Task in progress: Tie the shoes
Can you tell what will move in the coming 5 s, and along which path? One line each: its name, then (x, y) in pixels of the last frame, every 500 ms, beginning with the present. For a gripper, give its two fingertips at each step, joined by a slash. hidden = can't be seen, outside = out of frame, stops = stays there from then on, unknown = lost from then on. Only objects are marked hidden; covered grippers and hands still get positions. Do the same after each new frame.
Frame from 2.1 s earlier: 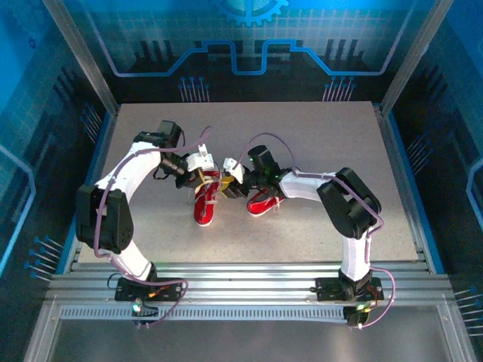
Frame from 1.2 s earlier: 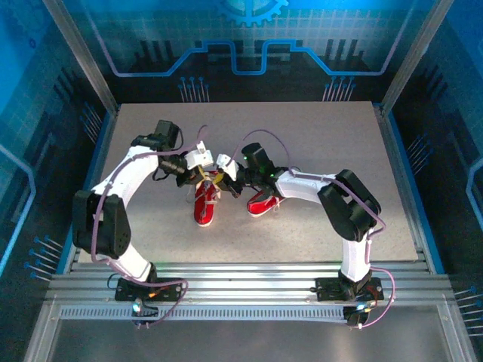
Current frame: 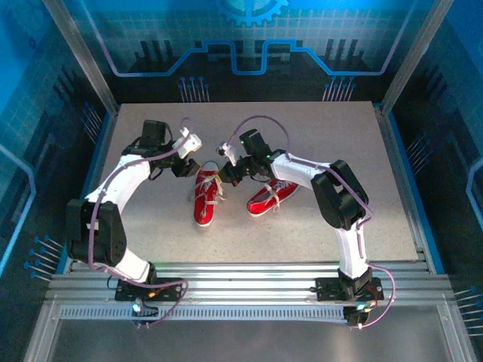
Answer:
robot's left gripper: (191, 155)/(199, 166) (186, 179)/(197, 180) (178, 182)/(187, 180) (185, 195)/(193, 197) (188, 194)/(188, 194) (194, 182)/(194, 182) (209, 178)/(209, 178) (210, 180)/(215, 179) (206, 183)/(213, 180) (198, 181)/(206, 176) (191, 183)/(195, 180)
robot's right gripper: (217, 177)/(217, 177) (219, 179)/(219, 179) (220, 181)/(220, 181) (219, 179)/(219, 179) (218, 180)/(219, 180) (215, 178)/(215, 178) (213, 183)/(213, 183) stops

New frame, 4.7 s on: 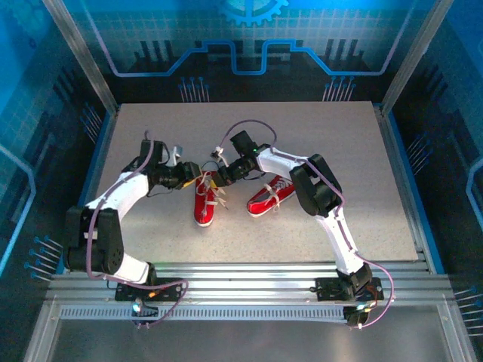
white shoelace: (210, 189) (210, 189) (210, 190) (210, 190) (210, 190) (210, 190) (210, 191) (211, 191) (211, 189) (209, 185) (207, 179)
robot's left gripper: (194, 179)/(201, 174) (195, 185)/(197, 182) (202, 181)/(205, 178) (205, 182)/(209, 177) (200, 177)/(203, 174) (201, 185)/(204, 182) (206, 185)/(209, 182) (208, 186)/(211, 183) (206, 175)/(206, 175) (197, 173)/(198, 173) (189, 170)/(189, 170)
robot's right gripper: (212, 186)/(212, 186) (212, 186)/(212, 186) (212, 186)/(212, 186) (212, 186)/(212, 186) (212, 186)/(212, 186) (212, 186)/(212, 186) (212, 187)/(212, 187) (212, 187)/(212, 187) (215, 188)/(215, 187) (220, 183)/(220, 182) (219, 171)/(219, 171)

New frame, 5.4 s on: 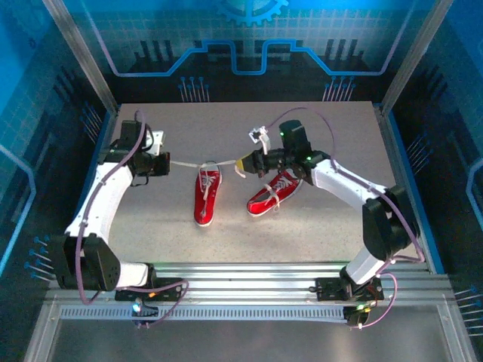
red sneaker with white laces: (207, 193) (207, 193) (207, 193) (207, 193) (206, 193) (207, 196) (207, 199) (211, 197) (217, 197) (217, 197) (213, 197)
white shoelace: (207, 170) (206, 180) (206, 189) (205, 193) (205, 193) (207, 195) (208, 196) (211, 192) stops
robot's left gripper: (166, 167)/(167, 167) (128, 190)/(128, 190) (125, 203)/(125, 203) (159, 180)/(170, 181) (186, 193)/(194, 202) (194, 197)/(194, 197) (188, 194)/(192, 200) (202, 197)/(204, 198) (209, 184)/(217, 187) (201, 182)/(208, 195) (206, 181)/(207, 184)
robot's right gripper: (238, 164)/(238, 164) (261, 182)/(261, 182) (272, 197)/(273, 196) (239, 199)/(245, 187) (219, 208)/(222, 198) (230, 203)/(230, 203) (228, 198)/(228, 198) (226, 192)/(227, 191) (228, 176)/(228, 176) (231, 182)/(231, 181) (232, 184)/(232, 184)

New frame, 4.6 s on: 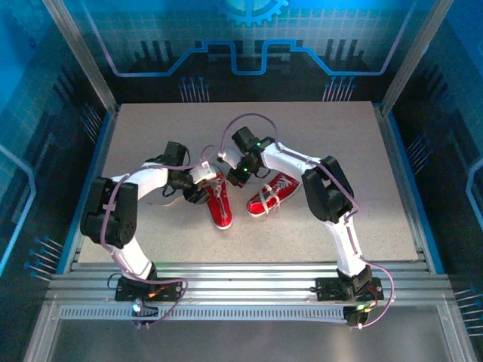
white shoelace: (215, 189) (214, 189) (212, 191) (211, 194) (211, 198) (211, 197) (215, 196) (214, 192) (213, 194) stops
robot's left gripper: (203, 184)/(209, 197) (207, 182)/(207, 182) (191, 182)/(191, 182) (175, 188)/(175, 188) (167, 191)/(167, 191) (167, 195)/(167, 195) (194, 184)/(194, 184) (204, 183)/(204, 183) (205, 192)/(205, 192) (205, 184)/(205, 184) (203, 186)/(203, 186)
robot's right gripper: (230, 182)/(231, 182) (232, 184)/(232, 184) (233, 187)/(233, 186) (241, 195)/(242, 194) (245, 210)/(245, 209) (245, 202)/(246, 202) (241, 198)/(241, 197) (237, 193)/(238, 192) (200, 175)/(208, 167) (220, 182)/(232, 174) (236, 191)/(248, 181)

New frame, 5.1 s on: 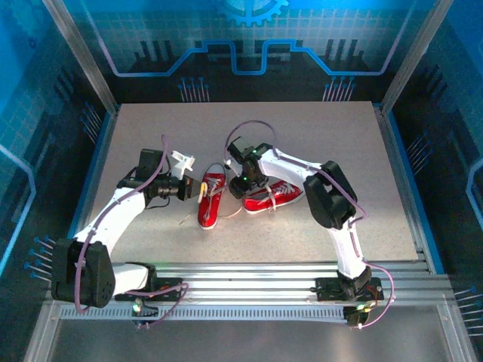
white shoelace: (213, 197) (214, 196) (213, 194) (208, 192) (202, 193) stops
robot's left gripper: (203, 187)/(203, 187) (204, 188)/(204, 188) (204, 188)/(204, 188) (202, 186)/(202, 186) (202, 189)/(202, 189) (202, 181)/(202, 181) (202, 179)/(202, 179) (180, 167)/(191, 168) (188, 175)/(199, 179) (189, 182)/(199, 190) (187, 181)/(187, 181)
robot's right gripper: (238, 194)/(250, 184) (248, 194)/(249, 193) (260, 204)/(261, 203) (208, 158)/(208, 158) (200, 176)/(209, 167) (203, 197)/(211, 182) (196, 189)/(198, 185) (199, 187)/(199, 187) (202, 191)/(202, 190) (202, 193)/(202, 192) (204, 195)/(204, 194)

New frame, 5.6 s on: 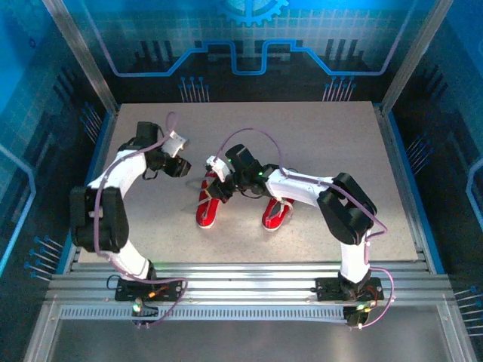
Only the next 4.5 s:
white shoelace: (203, 194) (203, 194) (202, 192) (204, 194) (208, 197) stops
robot's left gripper: (180, 163)/(189, 168) (187, 176)/(195, 185) (191, 177)/(191, 177) (177, 167)/(177, 167) (222, 209)/(222, 209) (199, 174)/(212, 187) (191, 171)/(200, 173) (197, 177)/(205, 177) (201, 177)/(201, 177) (199, 175)/(199, 175)
robot's right gripper: (207, 191)/(207, 191) (207, 193)/(207, 193) (207, 192)/(207, 192) (208, 185)/(208, 185) (207, 181)/(207, 181) (207, 185)/(207, 185) (201, 191)/(201, 191) (200, 189)/(200, 189) (209, 201)/(214, 191) (220, 219)/(225, 211)

